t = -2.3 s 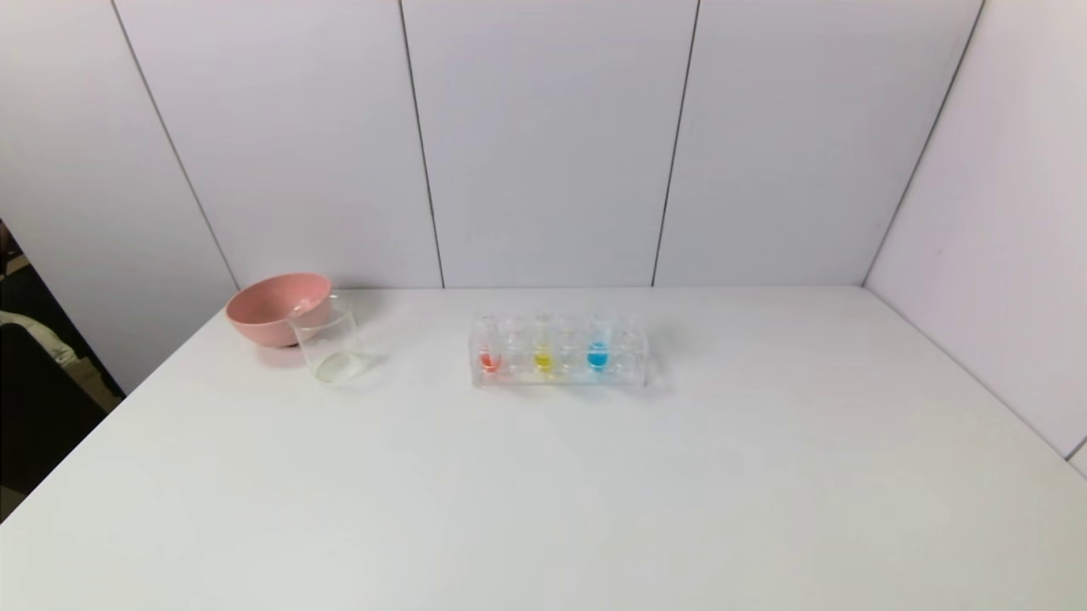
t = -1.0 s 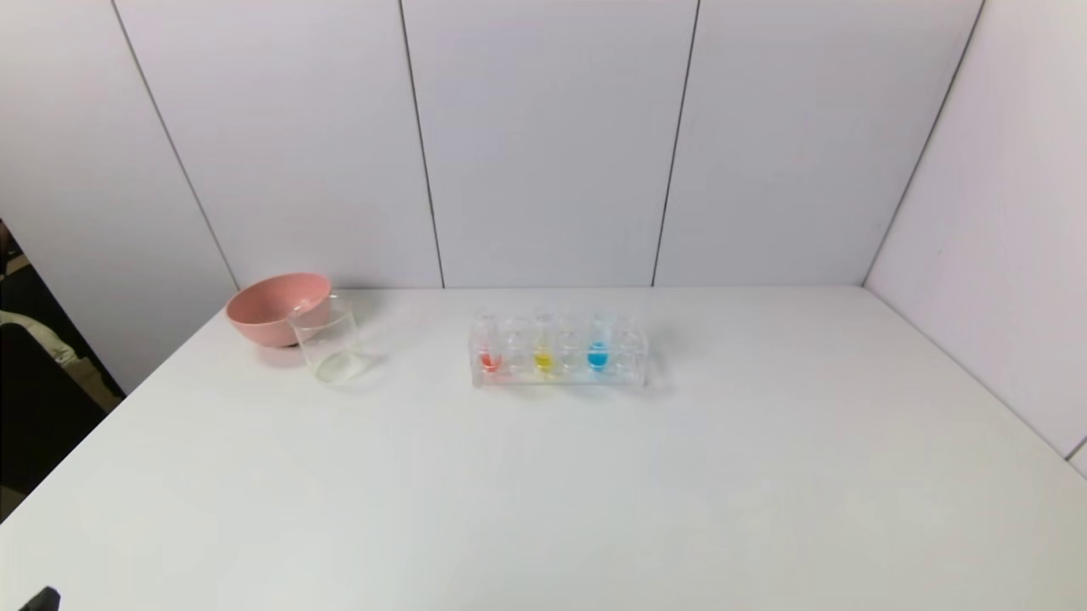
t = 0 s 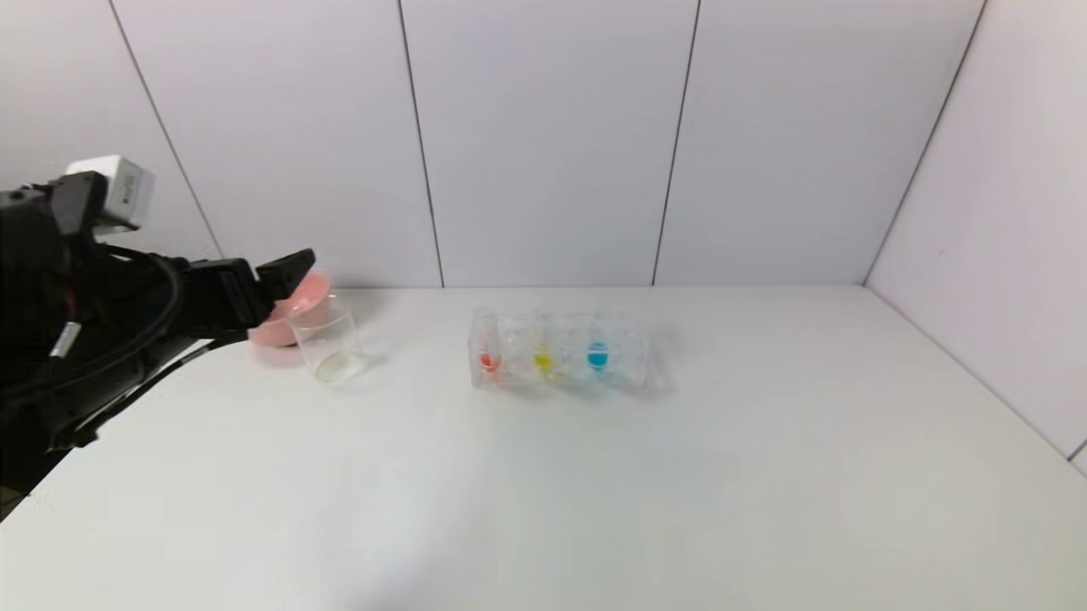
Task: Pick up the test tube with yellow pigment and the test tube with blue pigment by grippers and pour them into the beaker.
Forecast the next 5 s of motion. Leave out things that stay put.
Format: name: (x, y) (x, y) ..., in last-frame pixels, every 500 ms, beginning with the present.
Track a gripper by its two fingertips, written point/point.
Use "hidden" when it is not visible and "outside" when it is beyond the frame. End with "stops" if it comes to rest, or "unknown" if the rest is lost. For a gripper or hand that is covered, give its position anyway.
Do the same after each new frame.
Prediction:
robot's left gripper: (183, 261)/(280, 248) (302, 266)/(387, 255) (377, 280)/(464, 273) (437, 323)/(525, 318) (467, 338)/(550, 336) (491, 336)/(569, 335) (491, 320)/(564, 318) (493, 314)/(564, 312) (491, 313)/(562, 312) stops

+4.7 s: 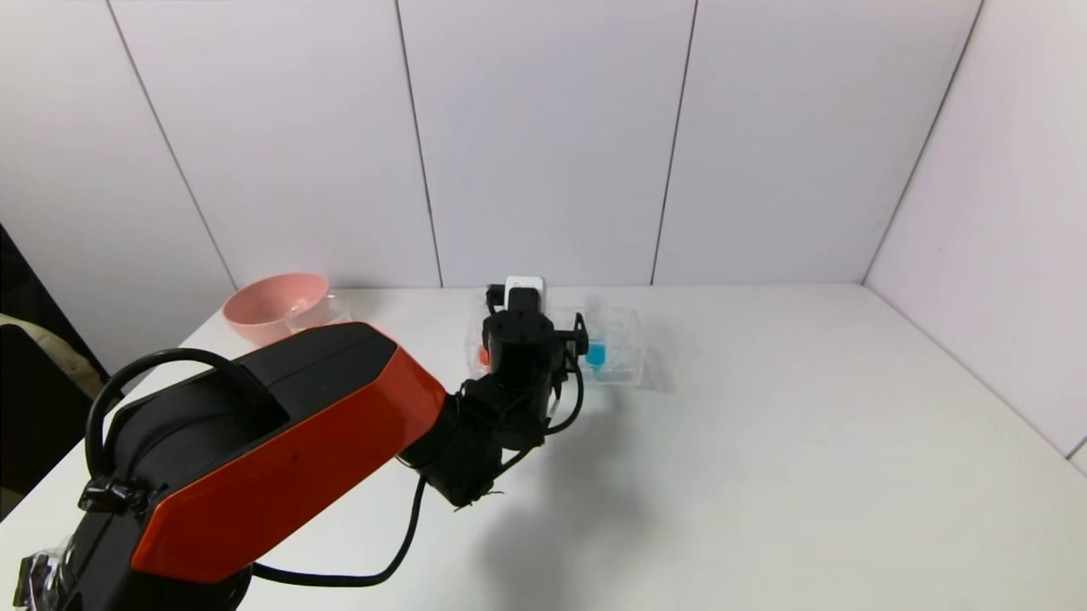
robot's left gripper: (494, 310)/(563, 308) (494, 307)/(560, 304) (494, 304)/(557, 301) (493, 307)/(554, 305) (503, 309)/(540, 308) (515, 309)/(533, 309) (514, 309)/(532, 308) (512, 294)/(532, 293) (514, 271)/(535, 270) (510, 245)/(532, 244) (486, 211)/(510, 210)

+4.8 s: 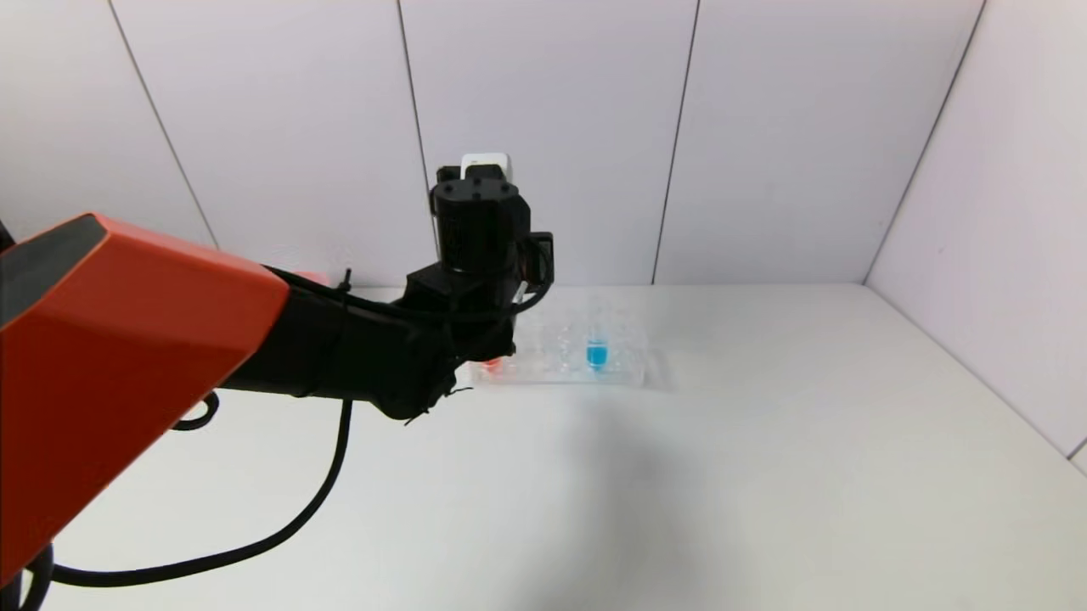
test tube with yellow pigment: hidden (409, 234) (309, 227) (225, 228) (194, 232) (175, 235) (156, 238) (158, 236) (175, 234) (177, 239) (177, 245)
robot's left gripper: (500, 228)/(524, 227) (434, 202)/(459, 200) (309, 193)/(335, 188) (204, 199)/(232, 194) (154, 201)/(182, 196) (144, 206)/(172, 201) (143, 213)/(170, 208) (144, 211)/(171, 207) (167, 207)/(193, 204) (172, 210)/(197, 210) (175, 197)/(197, 206)

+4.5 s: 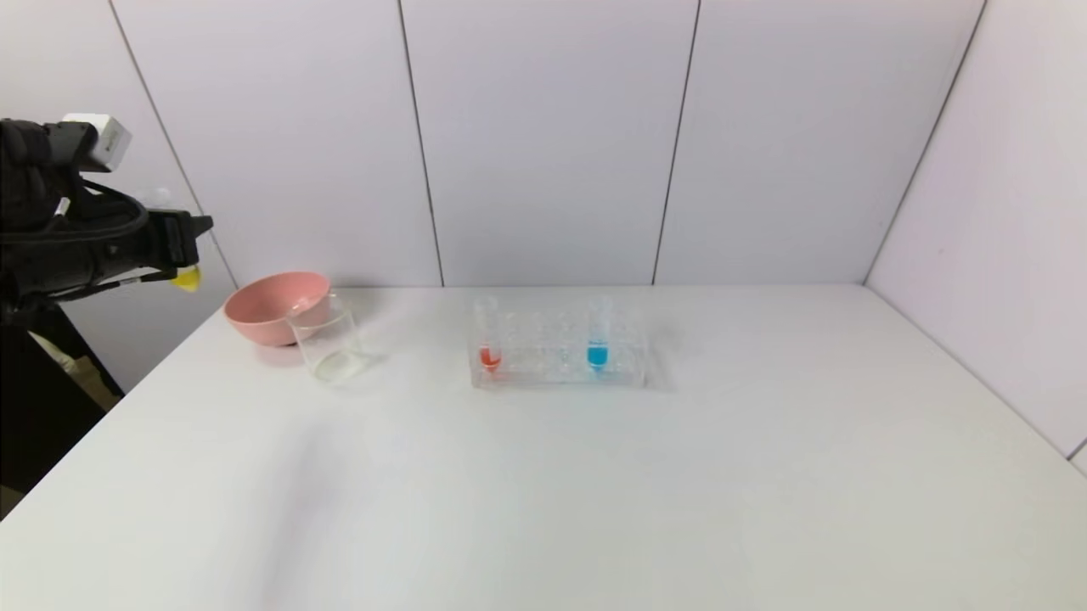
test tube with yellow pigment: (177, 239) (177, 245) (178, 251) (179, 257) (186, 266) (197, 274) (213, 284) (220, 289) (226, 294) (229, 301) (233, 307)
robot's left gripper: (171, 212)/(197, 212) (177, 196)/(198, 205) (211, 209)/(225, 223) (214, 238)/(221, 257) (214, 251)/(220, 270) (230, 258)/(234, 277) (240, 276)/(244, 294) (245, 282)/(248, 300) (251, 283)/(254, 302) (248, 292)/(250, 310) (255, 298)/(256, 317)

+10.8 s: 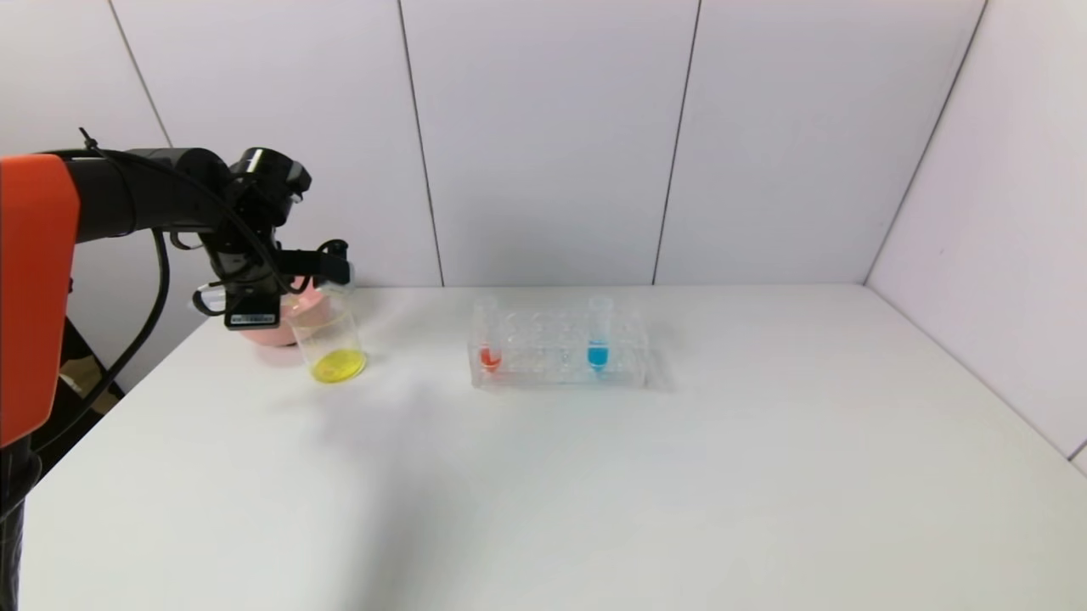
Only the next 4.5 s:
test tube with yellow pigment: (258, 302) (260, 302) (257, 296) (265, 278) (255, 236) (229, 207) (230, 202) (239, 219) (253, 241) (270, 278)
robot's left gripper: (261, 288)/(262, 307) (261, 287)/(262, 307) (260, 284)/(260, 304) (276, 272)/(284, 290) (280, 213)/(295, 222) (245, 188)/(260, 192) (226, 162)/(244, 164) (243, 194)/(259, 196) (259, 217)/(274, 218) (264, 224)/(283, 226)

